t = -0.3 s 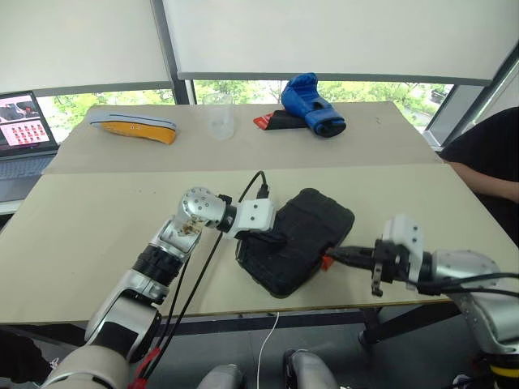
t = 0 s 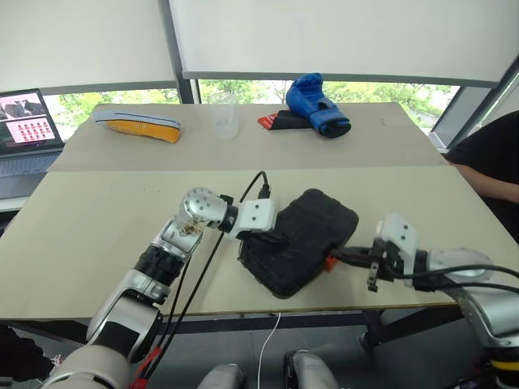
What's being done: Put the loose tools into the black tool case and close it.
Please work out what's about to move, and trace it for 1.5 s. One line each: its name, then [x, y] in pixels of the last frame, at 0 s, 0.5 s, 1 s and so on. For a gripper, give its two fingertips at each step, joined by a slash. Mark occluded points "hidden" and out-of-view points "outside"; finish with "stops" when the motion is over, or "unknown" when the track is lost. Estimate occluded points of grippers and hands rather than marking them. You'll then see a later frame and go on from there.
right gripper: [332, 254]/[332, 251] [336, 276]/[338, 273] [331, 264]/[332, 260] [329, 244]/[331, 241]

